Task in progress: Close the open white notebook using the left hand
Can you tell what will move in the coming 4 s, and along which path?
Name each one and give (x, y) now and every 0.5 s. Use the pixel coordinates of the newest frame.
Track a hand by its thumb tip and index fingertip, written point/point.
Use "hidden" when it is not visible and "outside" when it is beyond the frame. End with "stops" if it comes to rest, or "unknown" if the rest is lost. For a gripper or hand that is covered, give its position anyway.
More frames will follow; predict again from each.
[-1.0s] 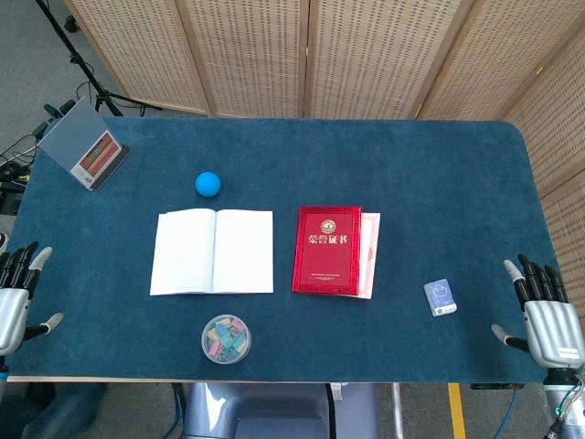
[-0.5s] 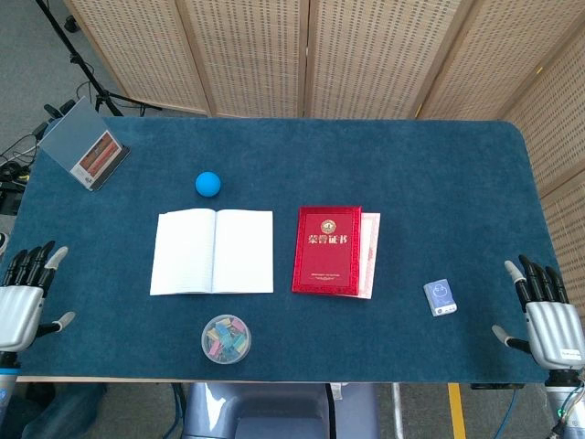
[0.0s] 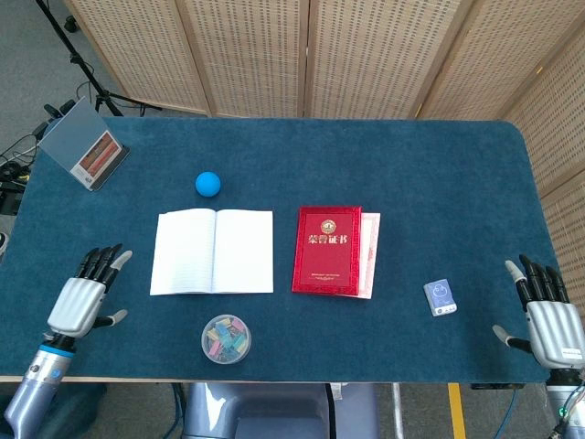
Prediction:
white notebook: (213, 252) (213, 252) (213, 252) (214, 250) (216, 249) (216, 245) (220, 241) (237, 247) (245, 250)
left robot hand: (125, 313)/(131, 252) (164, 303)/(174, 245) (167, 299)/(176, 243) (168, 295)/(177, 241) (168, 291)/(177, 240) (167, 281)/(180, 240) (175, 278)/(197, 240) (225, 284)/(250, 261) (225, 279)/(254, 250)

